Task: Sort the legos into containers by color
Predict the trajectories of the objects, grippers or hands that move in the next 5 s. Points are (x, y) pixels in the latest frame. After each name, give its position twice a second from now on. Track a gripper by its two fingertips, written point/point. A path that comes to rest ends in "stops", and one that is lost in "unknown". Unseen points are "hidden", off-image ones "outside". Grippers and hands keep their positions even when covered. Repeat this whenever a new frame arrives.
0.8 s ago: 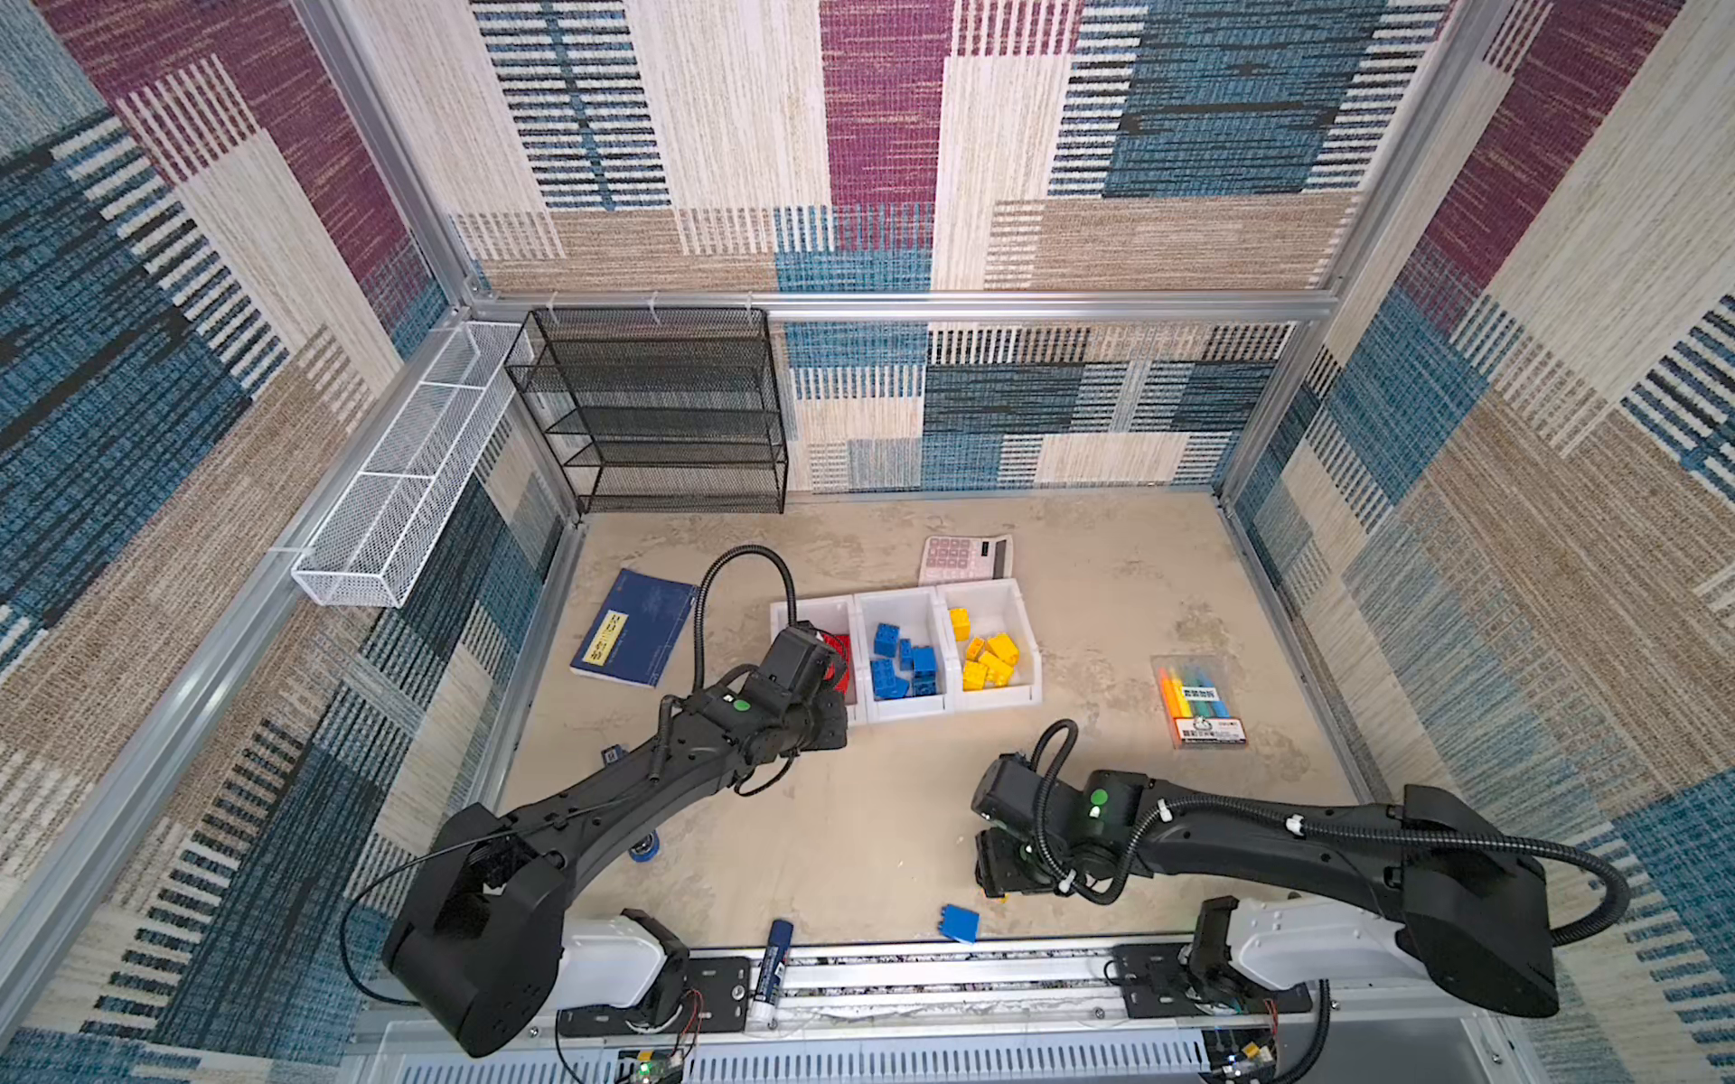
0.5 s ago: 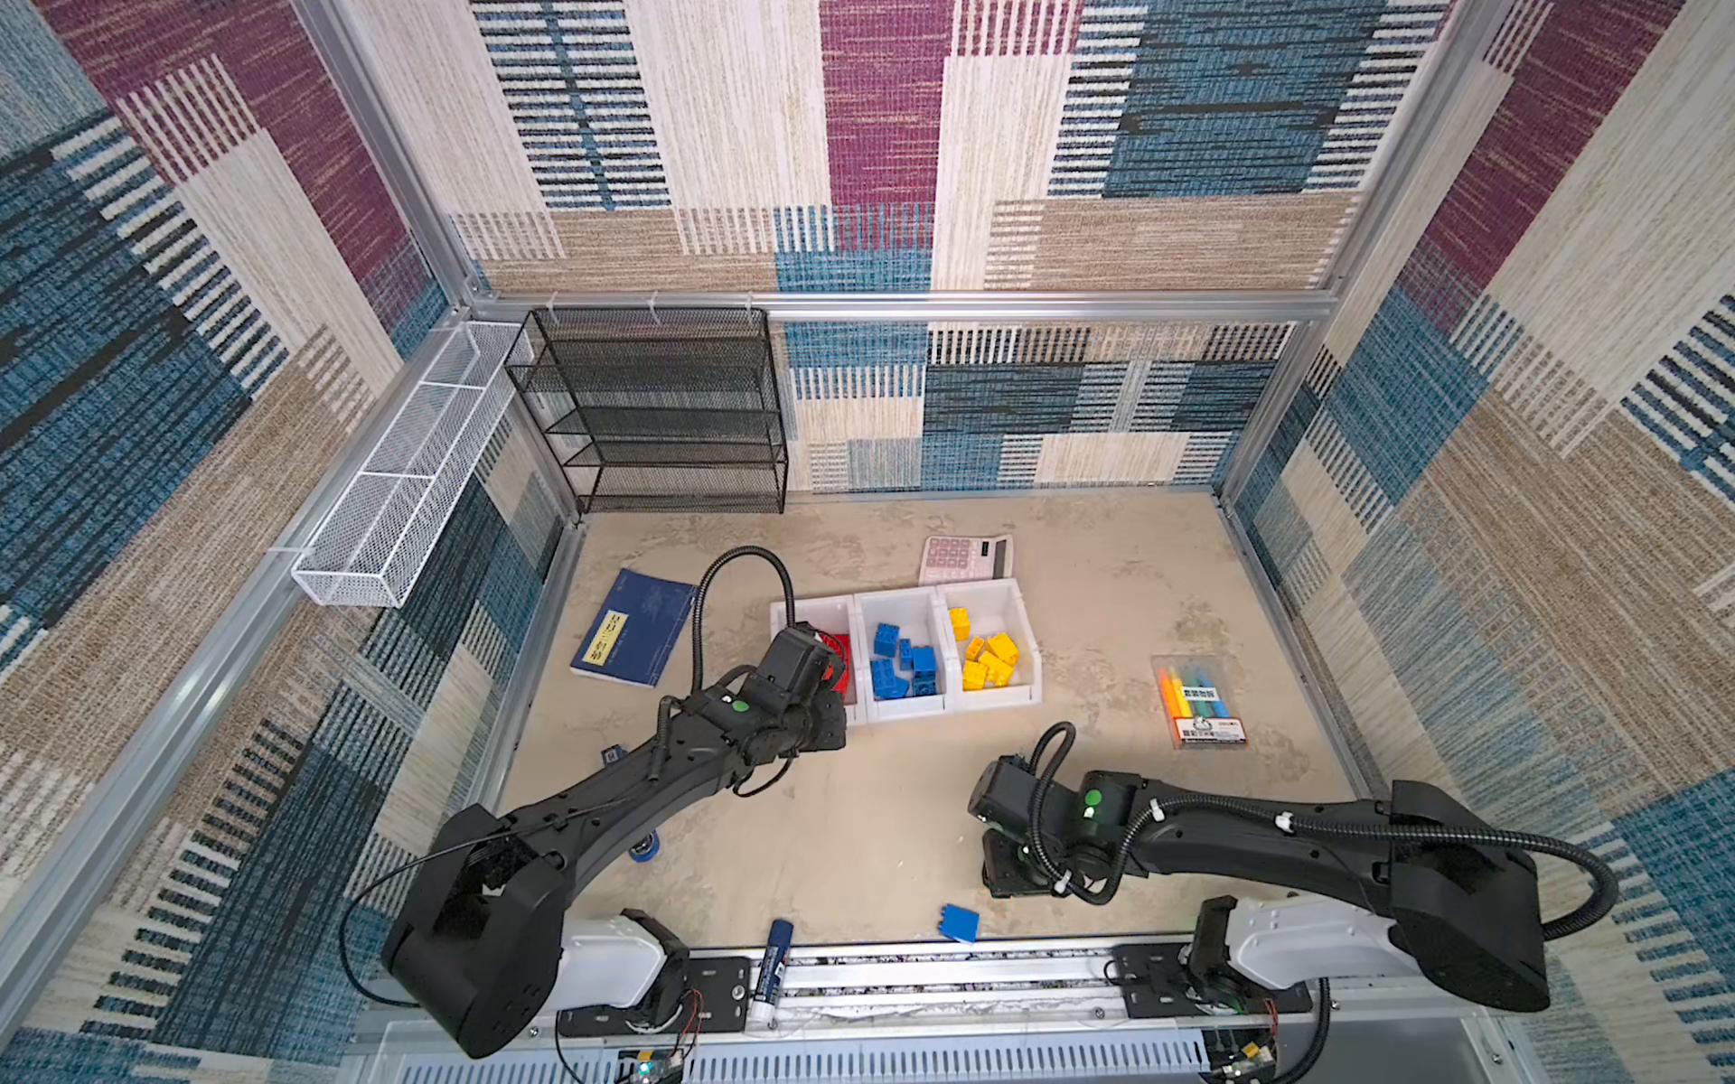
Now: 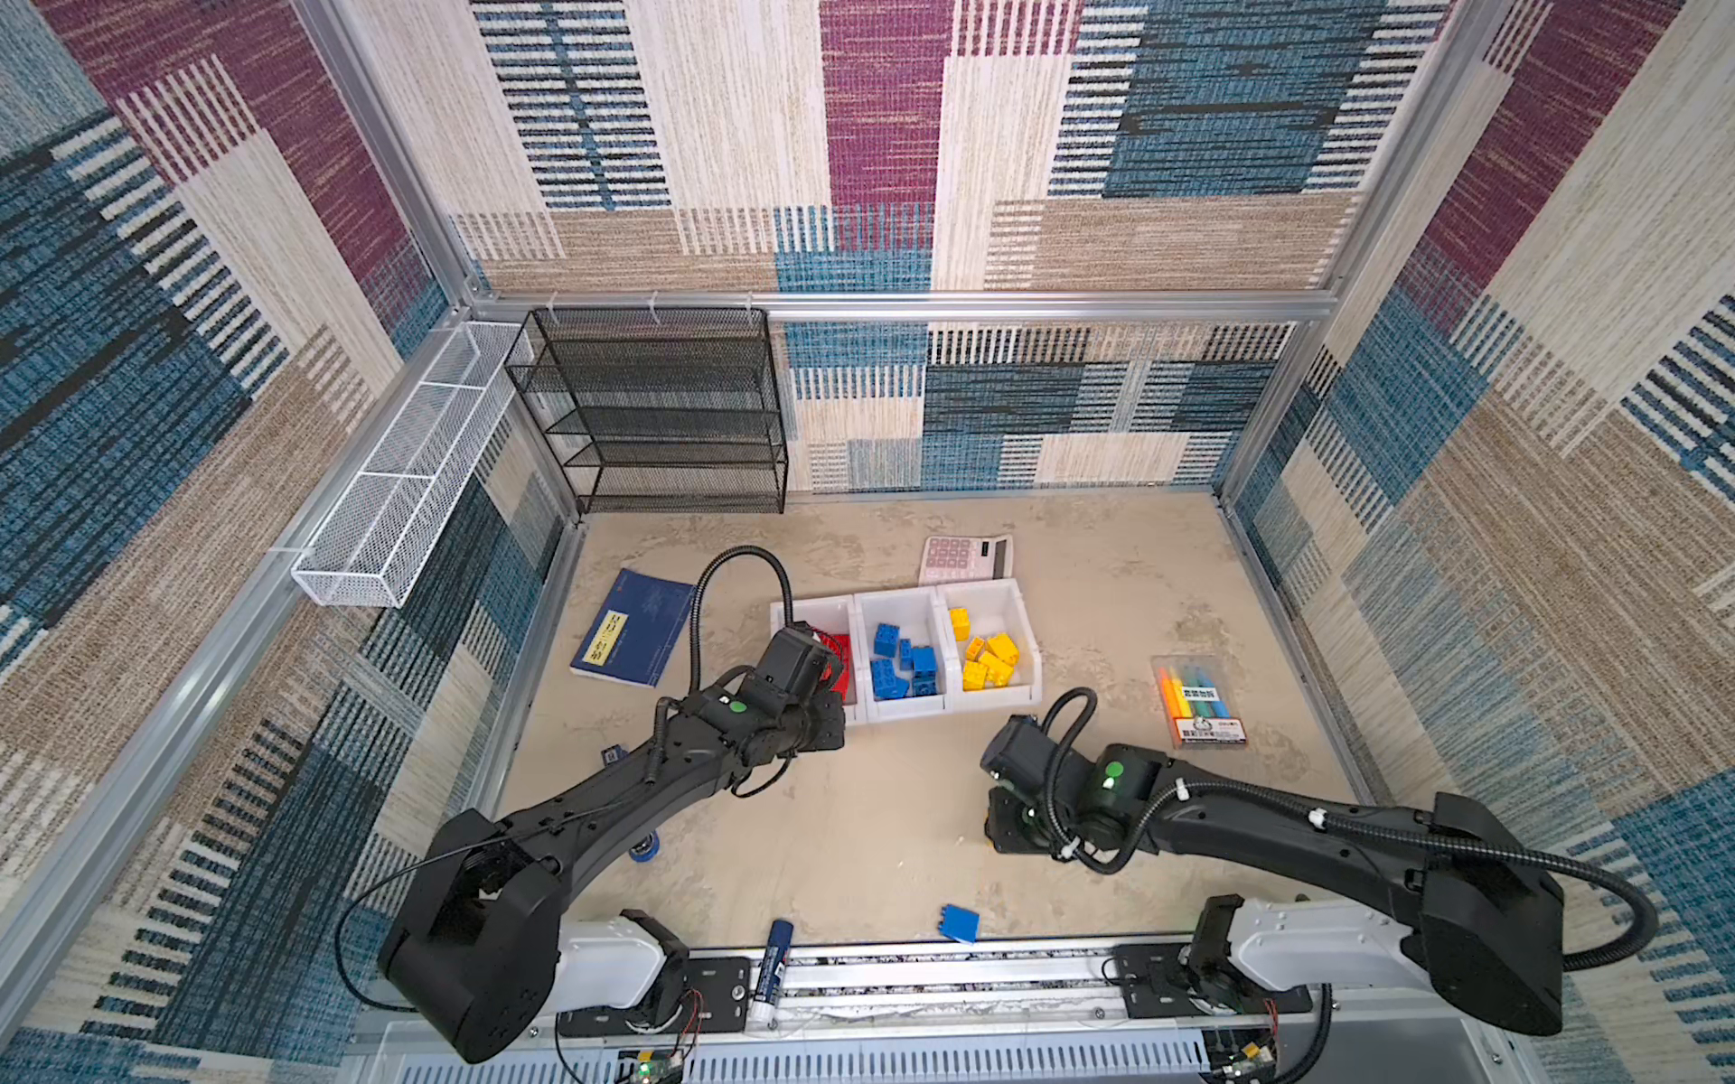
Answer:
blue lego brick: (957, 924) (957, 924) (957, 924) (957, 924) (957, 924) hidden hidden hidden hidden hidden (908, 631)
robot's left gripper: (816, 721)/(844, 718) (808, 729)/(836, 726) (799, 743)/(828, 740) (797, 749)/(825, 744) (791, 750)/(819, 745) (786, 753)/(814, 747) (789, 754)/(817, 747) (787, 756)/(815, 749) (786, 756)/(814, 749) (787, 756)/(815, 749) (787, 737)/(815, 730)
robot's right gripper: (988, 830)/(1013, 830) (987, 627)/(1010, 627) (974, 620)/(1013, 618) (979, 653)/(1023, 646) (959, 837)/(994, 810) (944, 930)/(976, 894) (943, 936)/(972, 901) (950, 928)/(971, 904) (932, 786)/(953, 772) (892, 623)/(917, 613) (898, 608)/(949, 590)

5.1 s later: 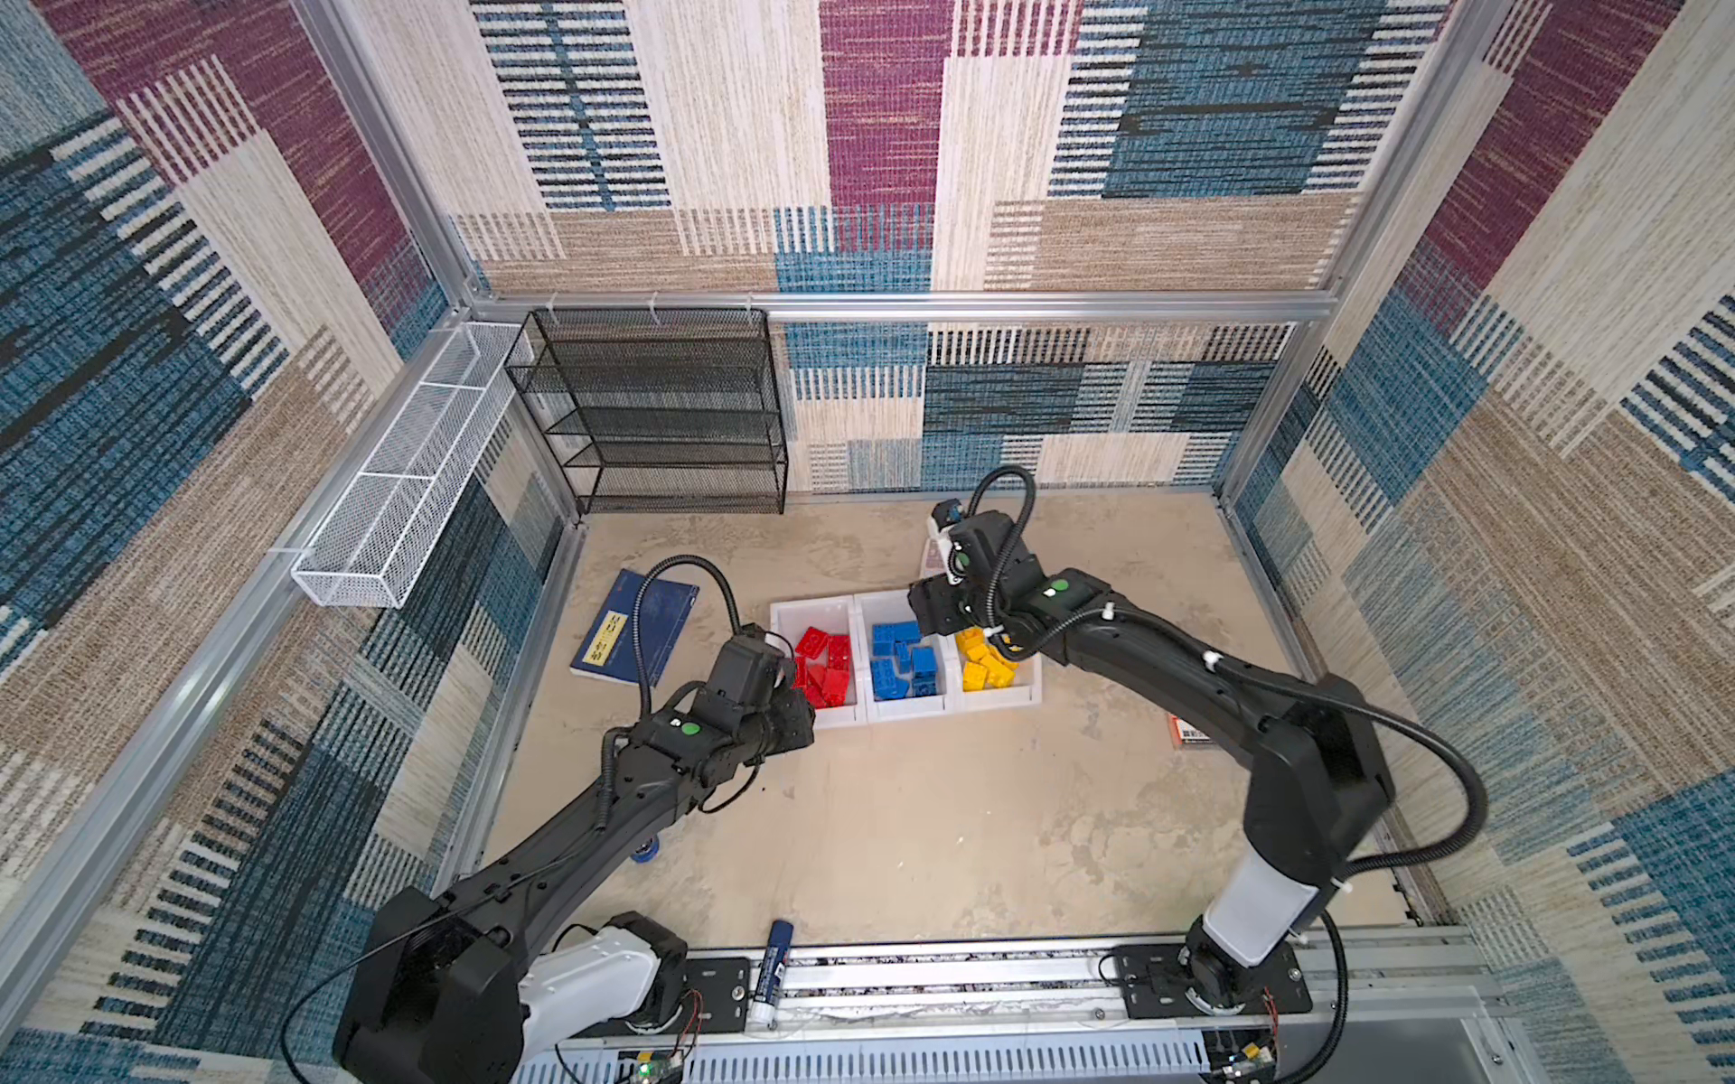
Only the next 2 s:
robot's left gripper: (784, 718)/(813, 711) (656, 651)/(729, 638) (628, 677)/(694, 664) (649, 657)/(714, 650) (649, 657)/(714, 650)
robot's right gripper: (913, 596)/(966, 579) (1089, 562)/(1165, 562) (1167, 658)/(1239, 681) (1127, 634)/(1195, 640) (1125, 630)/(1194, 634)

